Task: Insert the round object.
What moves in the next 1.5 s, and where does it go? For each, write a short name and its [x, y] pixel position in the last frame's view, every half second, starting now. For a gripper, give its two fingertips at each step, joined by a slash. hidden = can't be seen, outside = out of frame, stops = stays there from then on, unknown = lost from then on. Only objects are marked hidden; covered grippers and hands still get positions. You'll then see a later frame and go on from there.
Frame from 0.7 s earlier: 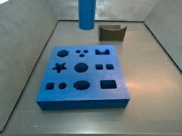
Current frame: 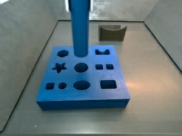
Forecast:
blue cylinder peg: [80, 26] [81, 36] [80, 43] [79, 50]
blue board with shaped holes: [83, 77] [83, 77] [82, 75] [80, 74]
robot gripper: [68, 12]/[91, 12] [71, 26]/[92, 26] [70, 35]/[90, 36] [70, 44]/[88, 45]

